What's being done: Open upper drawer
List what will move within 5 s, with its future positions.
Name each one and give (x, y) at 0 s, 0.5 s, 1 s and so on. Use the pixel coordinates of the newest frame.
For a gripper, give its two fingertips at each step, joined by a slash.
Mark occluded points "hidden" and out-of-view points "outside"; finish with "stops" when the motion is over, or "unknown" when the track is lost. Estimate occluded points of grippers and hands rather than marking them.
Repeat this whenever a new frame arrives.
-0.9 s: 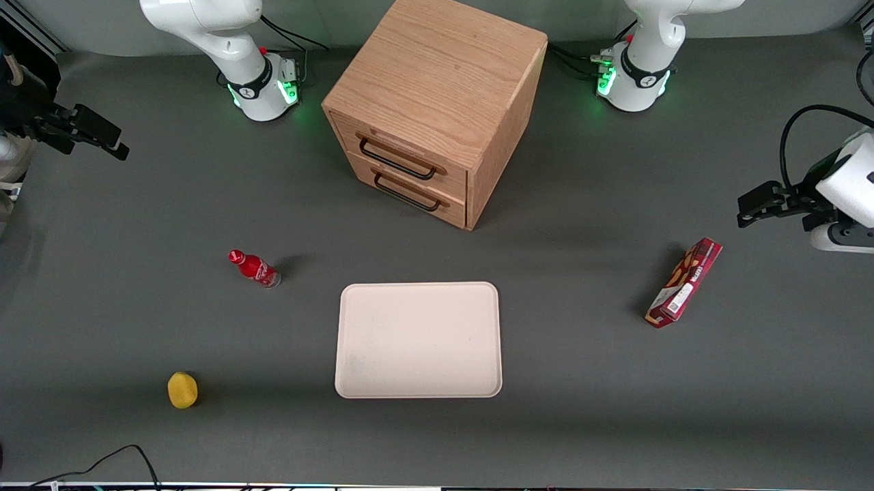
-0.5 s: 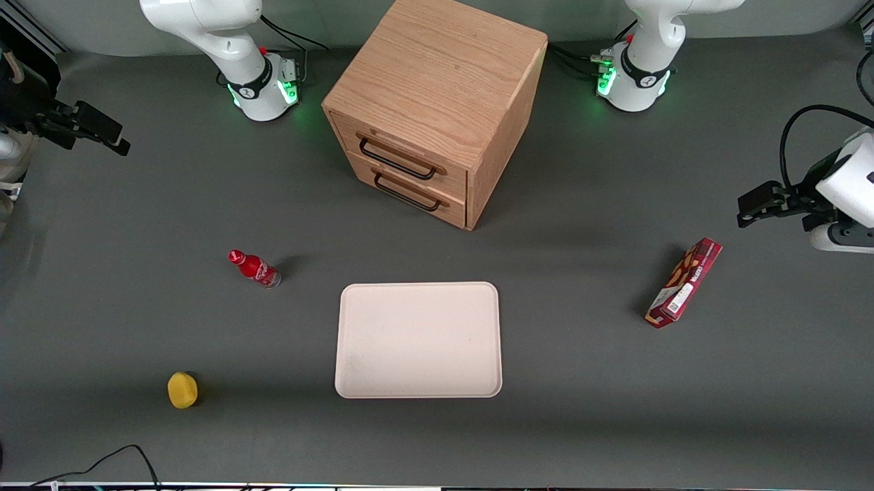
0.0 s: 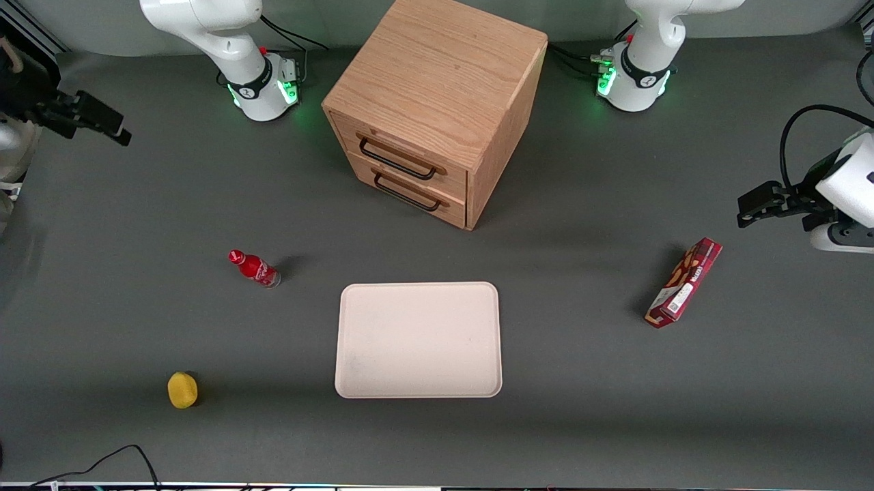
wooden upper drawer with black handle: (430, 105) (430, 105) (430, 105) (430, 105) (430, 105) (430, 105) (430, 105) (428, 108) (417, 127) (398, 159) (383, 183)
gripper: (76, 135)/(127, 141) (173, 117)/(224, 103) (267, 148)/(302, 104) (341, 182)/(363, 139) (360, 189)/(381, 150) (371, 194)/(392, 157) (376, 196)/(397, 161) (375, 198)/(396, 163) (363, 223)/(386, 188) (341, 259)/(365, 226) (318, 286)/(342, 252)

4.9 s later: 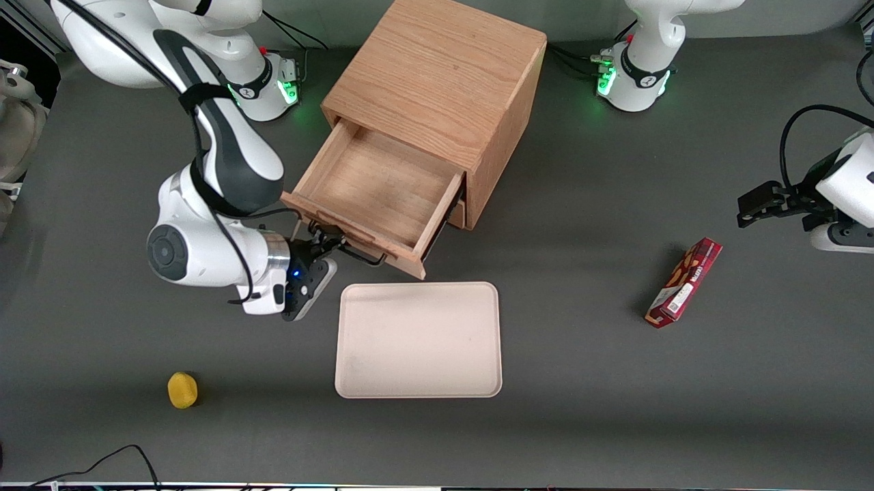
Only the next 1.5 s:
wooden upper drawer with black handle: (385, 179) (377, 194) (373, 202) (373, 202)
gripper: (323, 279)/(347, 246) (308, 298)/(333, 264) (290, 296)/(318, 260) (221, 225)/(273, 210)

